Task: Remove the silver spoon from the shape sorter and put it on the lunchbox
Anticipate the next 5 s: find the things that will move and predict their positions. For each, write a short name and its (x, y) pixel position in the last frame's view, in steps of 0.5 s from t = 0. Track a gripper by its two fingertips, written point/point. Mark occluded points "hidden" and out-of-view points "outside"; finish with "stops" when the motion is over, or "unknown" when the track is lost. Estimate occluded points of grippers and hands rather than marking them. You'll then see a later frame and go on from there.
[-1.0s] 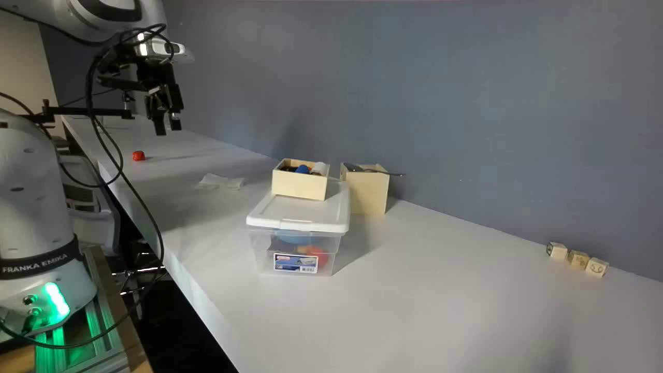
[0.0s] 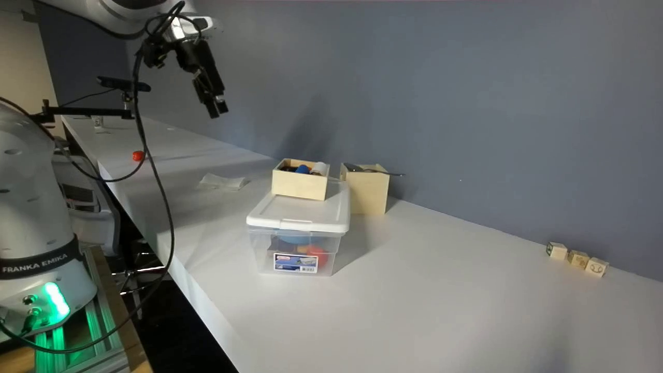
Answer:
gripper: (224, 112)/(216, 117) (272, 105)/(268, 104) (271, 104)/(267, 104) (309, 106)/(310, 102) (343, 127)/(345, 122) (354, 138)/(354, 133) (357, 137)/(356, 132) (361, 144)/(361, 137) (370, 160)/(370, 151) (373, 168)/(373, 160) (372, 170)/(372, 162)

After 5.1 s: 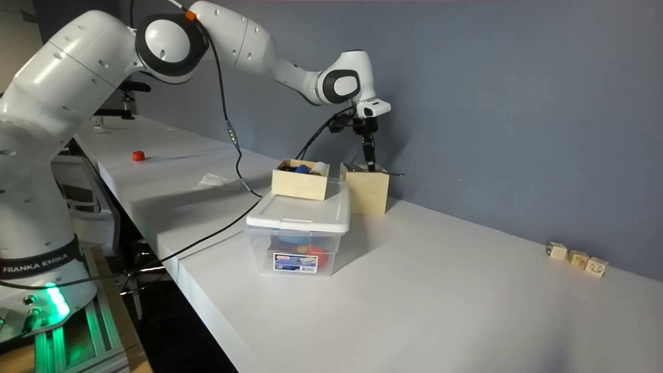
silver spoon: (371, 171) (373, 171) (375, 165) (372, 140) (366, 120) (345, 134) (324, 148) (308, 164) (310, 186) (309, 194) (308, 199)
gripper: (372, 170)/(372, 163) (371, 172)/(372, 168) (373, 165)/(373, 164) (381, 125)/(381, 124) (365, 119)/(365, 118) (337, 127)/(337, 127) (319, 144)/(321, 143) (309, 166)/(311, 164) (309, 188)/(310, 186) (301, 191)/(306, 185) (305, 148)/(321, 131)

